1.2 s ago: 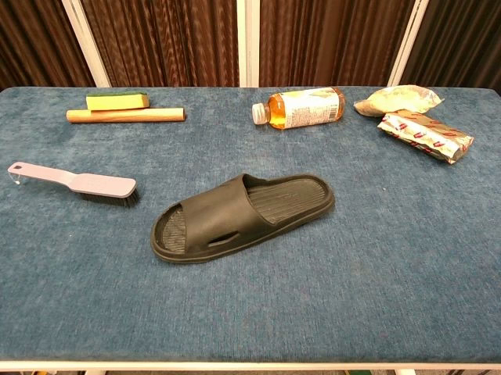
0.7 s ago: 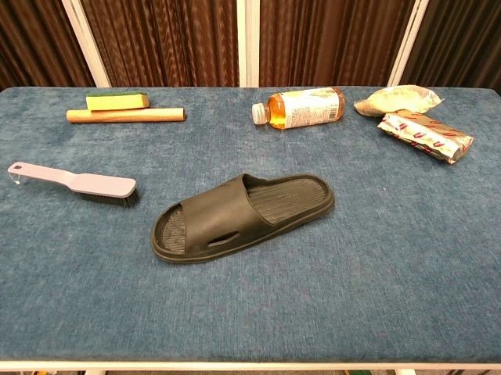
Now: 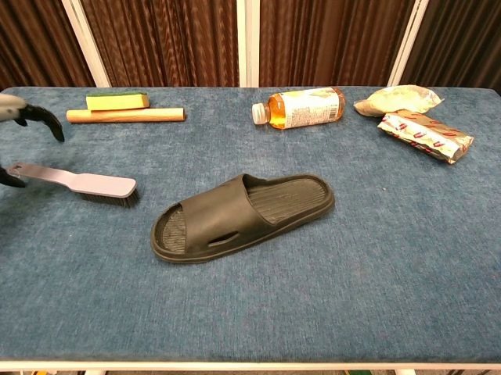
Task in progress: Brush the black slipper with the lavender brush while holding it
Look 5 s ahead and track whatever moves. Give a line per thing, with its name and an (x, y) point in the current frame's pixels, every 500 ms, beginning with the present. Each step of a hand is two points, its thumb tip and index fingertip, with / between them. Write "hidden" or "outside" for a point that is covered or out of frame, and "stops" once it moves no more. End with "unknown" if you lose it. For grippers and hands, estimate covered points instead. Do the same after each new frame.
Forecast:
lavender brush: (78, 184) (78, 184) (79, 184) (81, 184) (86, 172) (98, 148) (125, 149) (159, 185) (173, 197) (170, 193) (156, 183)
left robot hand: (24, 185)/(62, 141) (42, 201)/(62, 168) (46, 204)/(59, 176) (53, 205)/(57, 181) (53, 190)/(58, 172) (58, 165)/(71, 152) (84, 163)/(103, 144) (116, 187)/(138, 167) (130, 196)/(150, 177) (135, 188)/(152, 171) (128, 181)/(146, 162)
right robot hand: outside outside outside outside outside outside (452, 178)/(395, 113) (344, 213)/(278, 154) (326, 220)/(271, 175) (322, 219)/(272, 181) (321, 220)/(271, 182)

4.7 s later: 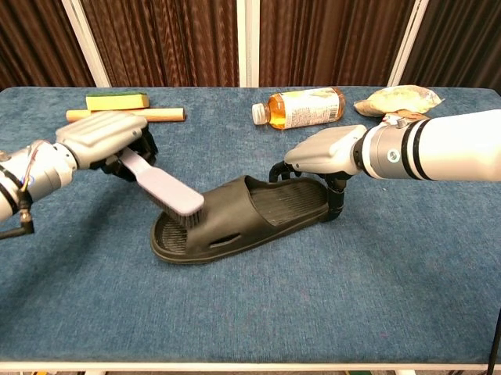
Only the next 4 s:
lavender brush: (163, 184) (150, 182) (185, 199) (164, 157) (179, 208) (169, 169) (127, 162) (147, 169) (149, 173)
left robot hand: (135, 177)/(149, 162) (121, 184)/(142, 162) (155, 195)/(168, 180) (132, 166)/(140, 147) (146, 207)/(160, 190) (138, 173)/(145, 155) (96, 168)/(106, 152) (144, 165)/(131, 120) (47, 155)/(71, 78)
right robot hand: (322, 220)/(272, 182) (321, 220)/(271, 182) (318, 222)/(268, 184) (317, 222)/(268, 184) (317, 223)/(268, 184) (320, 219)/(268, 177) (340, 195)/(277, 135) (441, 129)/(385, 49) outside

